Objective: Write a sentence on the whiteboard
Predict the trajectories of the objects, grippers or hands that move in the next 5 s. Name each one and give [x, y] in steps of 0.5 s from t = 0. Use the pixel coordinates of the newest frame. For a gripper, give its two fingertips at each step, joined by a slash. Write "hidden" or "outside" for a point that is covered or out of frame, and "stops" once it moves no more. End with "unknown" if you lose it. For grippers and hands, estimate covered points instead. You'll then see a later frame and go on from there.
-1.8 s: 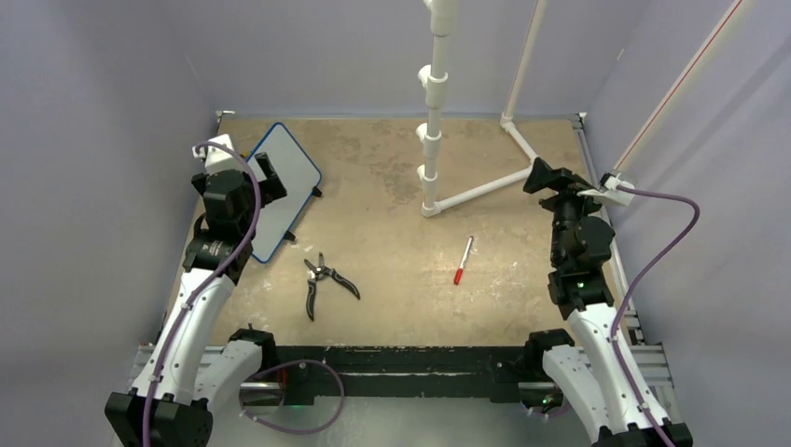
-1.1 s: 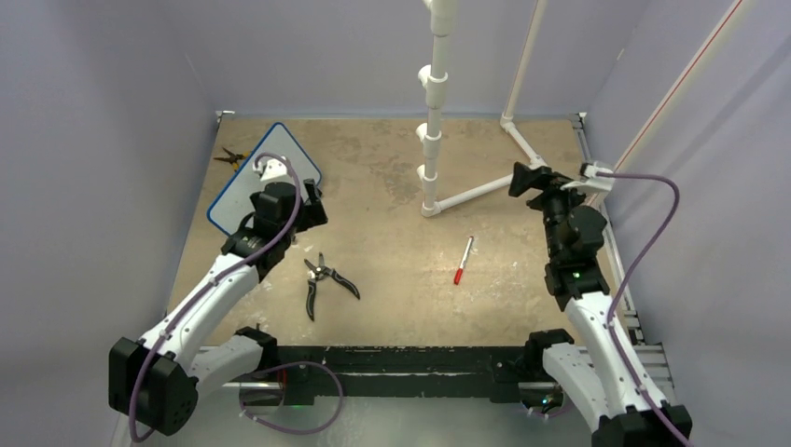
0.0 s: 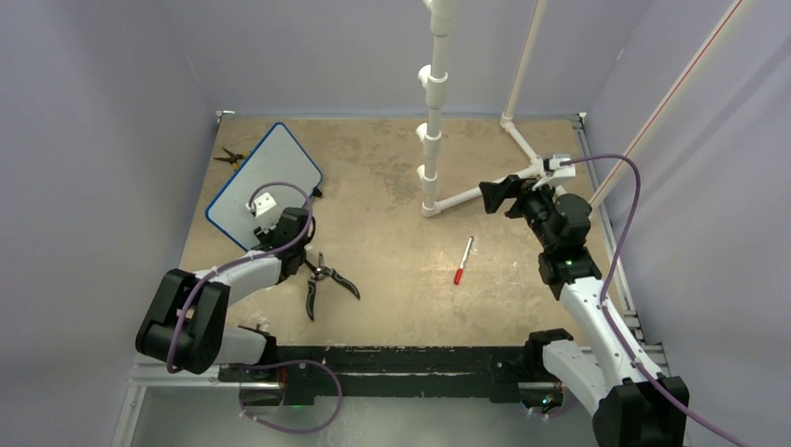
blue-framed whiteboard: [263, 191] [260, 189] [258, 189] [275, 193] [291, 196] [313, 202] [340, 212] [354, 222] [377, 222] [395, 222] [404, 224]
white PVC pipe frame: [509, 128] [509, 128] [509, 128] [509, 128] [509, 128] [509, 128] [509, 128] [509, 128] [512, 127] [518, 124] [524, 122]
robot's left gripper: [279, 242]/[293, 233] [273, 238]/[286, 229] [273, 238]/[283, 232] [276, 238]/[280, 235] [298, 243]/[302, 241] [315, 248]/[320, 247] [333, 256]/[338, 256] [343, 264]/[348, 265] [362, 263]/[366, 264] [381, 259]/[386, 260] [380, 267]/[384, 268]

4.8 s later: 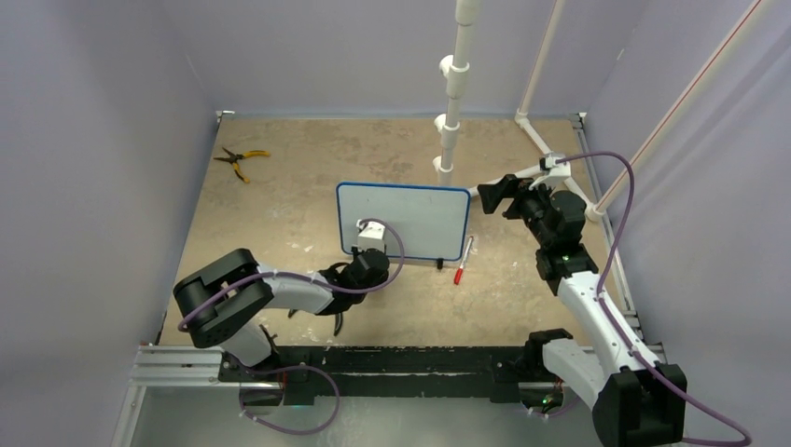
white marker pen: [466, 254] [466, 254] [466, 254] [466, 254] [469, 255] [477, 240] [482, 209] [480, 182] [470, 187] [459, 192] [456, 196]
red marker cap: [457, 277] [457, 277] [457, 277] [457, 277] [463, 278] [471, 263] [475, 236] [475, 214] [468, 219] [460, 224] [456, 228]
robot's left gripper: [381, 261]/[385, 262] [380, 269]/[385, 270] [379, 270]/[389, 272] [362, 271]/[387, 277] [352, 265]/[379, 270] [359, 259]/[386, 267] [401, 242]/[423, 258] [453, 231]/[468, 251] [469, 232]/[479, 245] [471, 229]/[479, 237] [473, 229]/[475, 231]
robot's right gripper: [480, 185]/[512, 184] [480, 196]/[507, 199] [465, 228]/[487, 235] [464, 246]/[483, 252] [469, 243]/[477, 246] [477, 237]/[477, 237] [507, 177]/[507, 177] [477, 164]/[478, 164] [461, 174]/[461, 174] stops

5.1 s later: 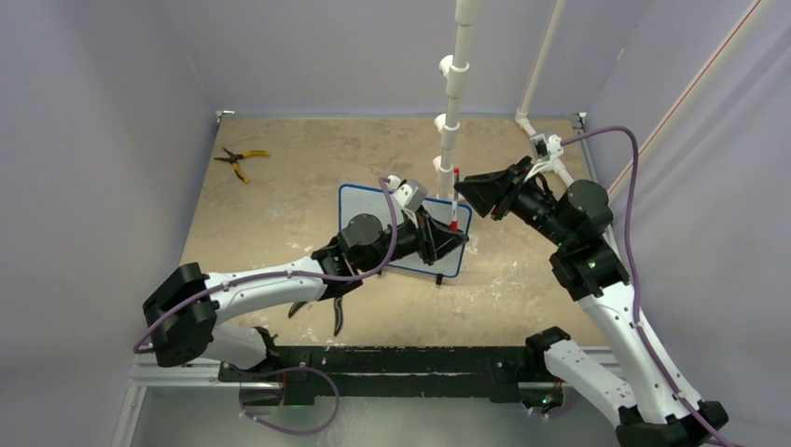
white marker pen: [455, 198] [445, 234] [435, 260] [435, 263] [436, 263] [436, 263] [436, 263] [433, 257] [436, 249] [440, 239] [444, 212]
red marker cap: [454, 230] [423, 265] [408, 281] [408, 283] [408, 283] [408, 283] [408, 283] [404, 275] hidden [381, 277] hidden
robot's left gripper: [466, 234]/[468, 237] [428, 273]/[430, 276] [408, 288]/[409, 292] [407, 291]/[408, 295] [407, 293]/[408, 297] [408, 287]/[411, 299] [411, 297]/[411, 301] [413, 275]/[414, 280] [391, 284]/[392, 288] [386, 279]/[389, 282] [362, 297]/[366, 299]
robot's right gripper: [457, 182]/[465, 177] [443, 202]/[464, 184] [430, 247]/[439, 236] [420, 268]/[426, 259] [418, 272]/[419, 269] [417, 273]/[418, 272] [418, 275]/[418, 274] [424, 256]/[424, 254] [433, 244]/[434, 242] [433, 238]/[434, 236] [441, 203]/[443, 202]

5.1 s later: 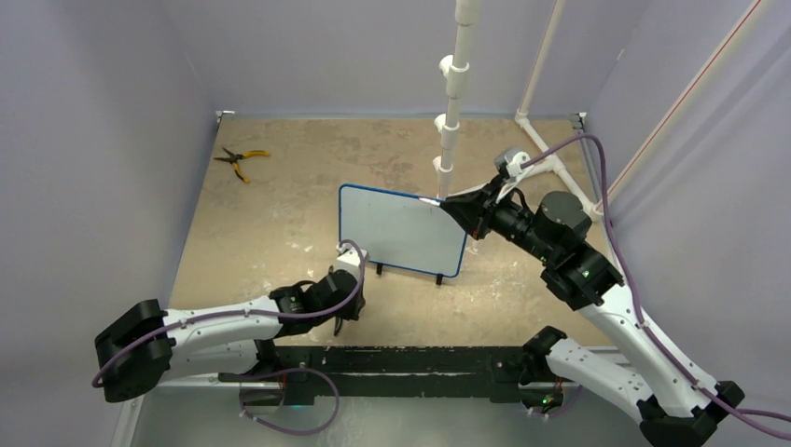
blue-framed whiteboard: [404, 230] [404, 230] [404, 230] [404, 230] [406, 230] [417, 228] [430, 228] stops
white marker pen: [445, 205] [453, 197] [456, 192] [460, 190] [461, 190] [465, 188] [471, 189] [478, 190] [486, 191] [489, 193] [470, 205]
robot's left gripper: [360, 299]/[364, 301] [352, 293]/[369, 299] [359, 282]/[378, 288] [368, 268]/[389, 274] [382, 267]/[400, 275] [403, 268]/[420, 278] [427, 274]/[444, 285] [425, 272]/[445, 286] [417, 246]/[439, 264] [368, 203]/[392, 216] [348, 216]/[369, 228]
robot's right gripper: [443, 200]/[445, 199] [454, 190]/[455, 189] [456, 186]/[458, 185] [461, 185]/[463, 183] [462, 184]/[464, 183] [466, 183]/[468, 182] [473, 184]/[475, 183] [479, 185]/[481, 183] [485, 186]/[487, 184] [491, 188]/[493, 187] [471, 199]/[473, 198]

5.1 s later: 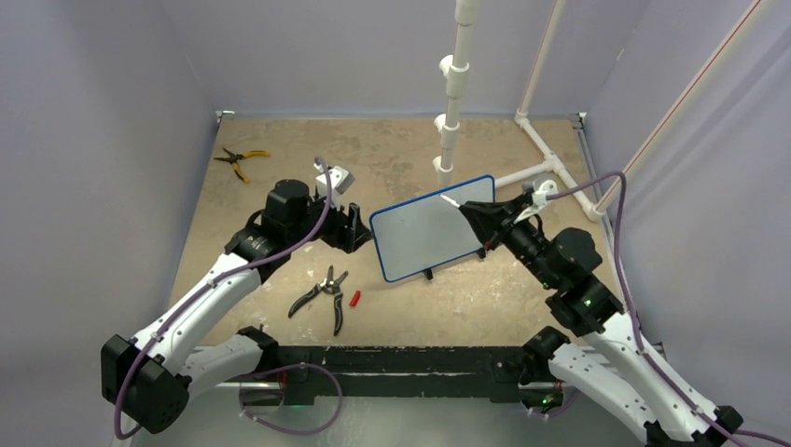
white marker pen: [463, 209] [433, 232] [422, 232] [412, 230] [408, 225] [408, 227] [409, 235] [409, 232] [408, 228] [408, 226] [414, 230]
robot's left gripper: [353, 221]/[372, 234] [366, 235]/[378, 246] [372, 232]/[379, 238] stops
robot's right gripper: [461, 204]/[463, 202] [427, 226]/[429, 224] [416, 227]/[417, 226] [407, 226]/[408, 225] [402, 222]/[403, 220] [402, 220]/[403, 219] [402, 233]/[404, 231] [405, 227]/[406, 226] [403, 222]/[404, 220] [402, 219]/[403, 217] [409, 226]/[410, 225]

